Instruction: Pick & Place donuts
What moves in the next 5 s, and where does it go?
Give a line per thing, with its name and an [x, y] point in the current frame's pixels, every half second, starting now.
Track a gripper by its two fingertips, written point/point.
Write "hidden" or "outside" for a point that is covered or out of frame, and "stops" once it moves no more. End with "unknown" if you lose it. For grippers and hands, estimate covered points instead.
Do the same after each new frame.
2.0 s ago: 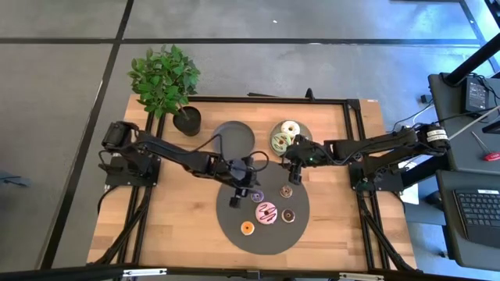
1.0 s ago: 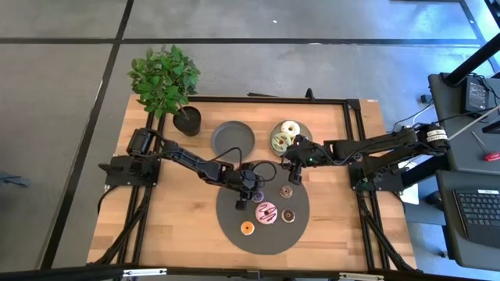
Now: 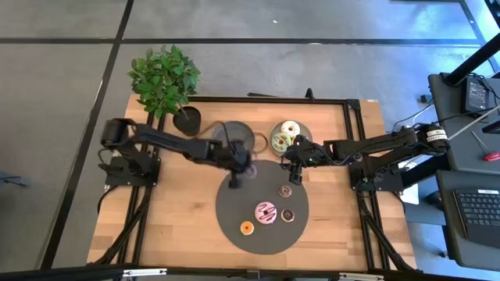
small purple donut: [251, 172] [233, 136] [232, 136] [231, 137] [230, 137] hidden [230, 137] stops
robot's left gripper: [249, 166]/[249, 167] [231, 133]/[231, 134] [229, 136]/[229, 136] [230, 135]/[230, 135] [229, 134]/[230, 136] [251, 147]/[251, 150] [252, 192]/[251, 196] [248, 211]/[246, 216] [249, 218]/[246, 226] stops

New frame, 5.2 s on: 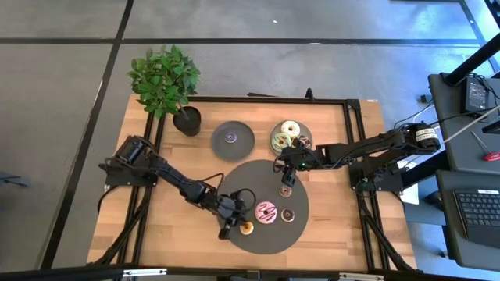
small orange donut: [246, 228] [235, 177] [229, 148] [229, 145] [229, 146] [229, 147] [228, 148] hidden hidden hidden hidden
small brown sprinkled donut: [286, 191] [286, 191] [286, 191] [286, 191] [286, 191] [286, 191] [286, 191] [286, 191] [286, 191] [286, 190] [270, 177]
robot's left gripper: [248, 224]/[248, 224] [237, 172]/[237, 172] [227, 145]/[227, 145] [229, 145]/[230, 145] [228, 144]/[229, 145] [225, 145]/[227, 147] [227, 141]/[230, 144] [249, 156]/[250, 161] [251, 162]/[252, 166] stops
robot's right gripper: [275, 166]/[278, 160] [276, 166]/[278, 160] [276, 166]/[277, 160] [276, 166]/[277, 160] [276, 166]/[277, 160] [275, 166]/[277, 160] [275, 166]/[277, 160] [286, 186]/[286, 180] [285, 186]/[285, 179] [285, 189]/[285, 184] [270, 174]/[271, 173]

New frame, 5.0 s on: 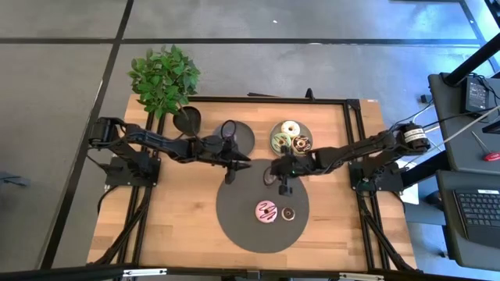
small brown sprinkled donut: [270, 177] [254, 169] stops
robot's right gripper: [270, 174]/[271, 173] [256, 167]/[256, 167] [251, 170]/[251, 169] [252, 172]/[252, 167] [271, 172]/[272, 165] [281, 166]/[282, 160] stops

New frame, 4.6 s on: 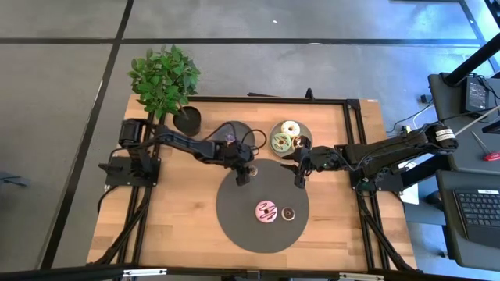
small brown sprinkled donut: [252, 170] [252, 170] [252, 170] [252, 171] [247, 147] [241, 143] stops
robot's left gripper: [250, 161]/[252, 170] [251, 163]/[252, 170] [251, 164]/[252, 168] [252, 167]/[252, 168] [249, 145]/[249, 145] [240, 140]/[240, 140] [237, 139]/[238, 140] [237, 138]/[238, 139] [238, 141]/[239, 142] [238, 141]/[239, 142] [238, 137]/[241, 141]

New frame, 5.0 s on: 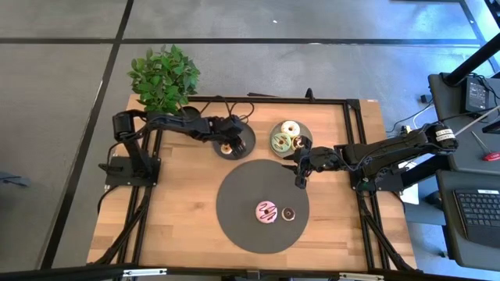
large pink drizzled donut: [266, 212] [266, 212] [266, 212] [266, 212] [266, 212] [270, 196] [284, 156] [292, 134] stops
robot's left gripper: [238, 137]/[241, 141] [245, 149]/[247, 155] [251, 179]/[251, 185] [250, 184]/[249, 191] stops
robot's right gripper: [282, 166]/[283, 159] [283, 170]/[283, 164] [277, 202]/[276, 195] [268, 207]/[266, 201] [266, 208]/[265, 203] [267, 201]/[267, 201] [287, 149]/[287, 149] [293, 131]/[293, 131] stops

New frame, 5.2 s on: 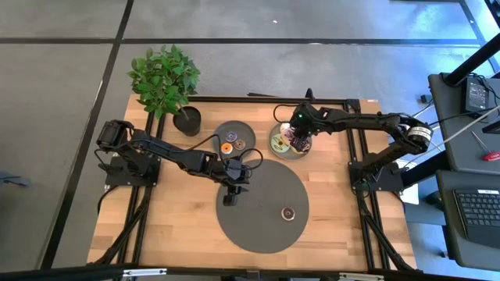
small chocolate glazed donut: [288, 214] [288, 214] [288, 214] [288, 214] [288, 214] [288, 214] [288, 214] [288, 214] [287, 214] [283, 205] [277, 194]
robot's left gripper: [249, 184]/[248, 190] [249, 184]/[248, 190] [251, 184]/[250, 190] [261, 184]/[260, 191] [283, 195]/[281, 201] [288, 199]/[287, 205] [289, 205]/[288, 211] [290, 207]/[289, 213] [287, 207]/[287, 213] [287, 209]/[287, 209] [275, 182]/[274, 182]
robot's right gripper: [294, 134]/[295, 131] [292, 133]/[295, 129] [293, 128]/[297, 123] [292, 152]/[294, 146] [292, 155]/[294, 149] [292, 155]/[294, 149] stops

